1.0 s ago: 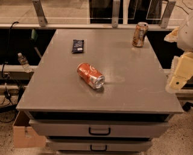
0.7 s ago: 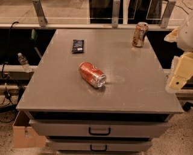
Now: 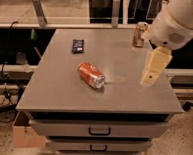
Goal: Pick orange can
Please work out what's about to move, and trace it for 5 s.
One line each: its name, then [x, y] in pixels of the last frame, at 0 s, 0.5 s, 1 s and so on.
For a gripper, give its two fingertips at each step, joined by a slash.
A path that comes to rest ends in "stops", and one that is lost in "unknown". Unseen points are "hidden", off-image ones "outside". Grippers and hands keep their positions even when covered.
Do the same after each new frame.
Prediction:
robot gripper with yellow fingers: [145, 84]/[143, 36] [110, 76]/[112, 33] [95, 73]/[100, 32] [88, 74]/[94, 35] [91, 67]/[102, 34] [102, 57]/[120, 31] [109, 53]/[128, 30] [113, 50]/[131, 28] [122, 42]/[139, 25] [128, 35]/[141, 23] [131, 32]/[141, 23]

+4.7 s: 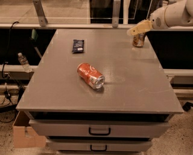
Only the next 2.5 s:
orange can: [140, 35] [140, 35] [140, 35] [138, 34] [130, 33] [123, 33]
robot gripper with yellow fingers: [129, 33]/[140, 23] [133, 32]/[141, 24] [134, 35]/[141, 26] [133, 37]/[138, 28] [126, 37]/[131, 28] [120, 37]/[124, 28]

